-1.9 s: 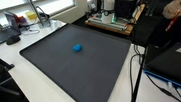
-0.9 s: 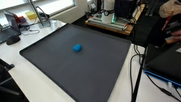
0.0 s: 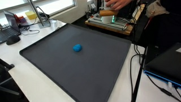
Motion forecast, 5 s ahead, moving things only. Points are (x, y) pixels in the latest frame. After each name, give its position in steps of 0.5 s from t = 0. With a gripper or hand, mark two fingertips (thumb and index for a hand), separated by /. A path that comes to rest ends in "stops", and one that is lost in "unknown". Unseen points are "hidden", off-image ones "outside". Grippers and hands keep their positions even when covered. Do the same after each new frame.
wooden hand roller: (109, 9) (102, 9) (102, 6) (102, 6) (95, 6) (88, 6) (78, 9) (78, 23) (80, 31) (80, 33) (76, 38)
white VR controller: hidden hidden hidden hidden hidden hidden (131, 11) (146, 10) hidden hidden hidden
hand on the left: (109, 2)/(105, 1) (103, 2)/(98, 1) (103, 1)/(99, 1) (104, 1)/(99, 1) outside outside outside outside outside outside outside
hand on the right: outside outside outside outside outside outside (133, 7)/(125, 13) (148, 6)/(139, 11) outside outside outside
gripper: outside outside outside outside outside outside outside (67, 3)/(72, 4) (75, 17)/(81, 19) (75, 16)/(80, 19) (69, 24)/(74, 27)

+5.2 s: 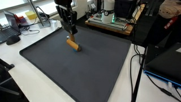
wooden hand roller: (73, 42) (70, 44) (72, 44) (74, 44) (76, 44) (75, 45) (76, 47) (76, 47) (75, 45) (73, 42) (68, 37)
gripper: (67, 27)/(72, 30) (66, 30)/(69, 34) (69, 32)/(73, 37) (74, 31)/(78, 37) (78, 34)/(82, 40) (79, 38)/(83, 44) (81, 42)/(84, 47) (80, 41)/(84, 47) (78, 34)/(82, 40) (68, 26)/(73, 31) (59, 21)/(64, 24)

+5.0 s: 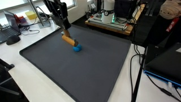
wooden hand roller: (68, 37) (66, 35) (65, 35) (64, 35) (62, 35) (62, 39) (64, 42) (63, 42) (62, 42) (64, 39) (66, 38)
gripper: (59, 21)/(64, 24) (54, 19)/(58, 20) (52, 19)/(55, 19) (51, 20)/(54, 19) (51, 22)/(53, 22) (52, 27)/(54, 27) (55, 32)/(56, 31) (56, 34)/(56, 33) (54, 33)/(54, 31) (56, 29)/(56, 27) (58, 26)/(60, 25)

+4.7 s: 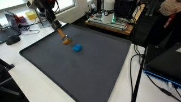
wooden hand roller: (65, 38) (66, 37) (67, 40) (68, 40) (70, 39) (72, 37) (75, 35) (78, 33) (79, 34) (78, 35) (77, 36)
gripper: (57, 28)/(58, 26) (59, 26)/(61, 25) (62, 28)/(64, 27) (64, 28)/(67, 28) (67, 26)/(71, 27) (69, 24)/(73, 26) (73, 21)/(79, 23) (76, 18)/(82, 21) (75, 20)/(81, 22) (75, 20)/(81, 23) (75, 23)/(81, 25)

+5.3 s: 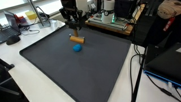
wooden hand roller: (77, 37) (76, 40) (76, 41) stops
gripper: (71, 25)/(76, 26) (69, 29)/(75, 30) (70, 31)/(75, 32) (70, 32)/(75, 32) (69, 33)/(75, 33) stops

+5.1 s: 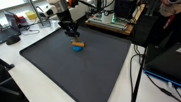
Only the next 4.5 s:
wooden hand roller: (77, 42) (78, 42) (78, 42) (78, 41) (79, 41) (81, 38) (79, 36) (78, 33) (76, 28) (69, 26)
gripper: (70, 33)/(75, 34) (71, 33)/(75, 34) (71, 33)/(76, 34) (71, 33)/(76, 34) (72, 33)/(77, 34) (75, 32)/(80, 32) (75, 31)/(80, 32) (71, 25)/(75, 26) (67, 15)/(70, 16) (62, 10)/(63, 12)

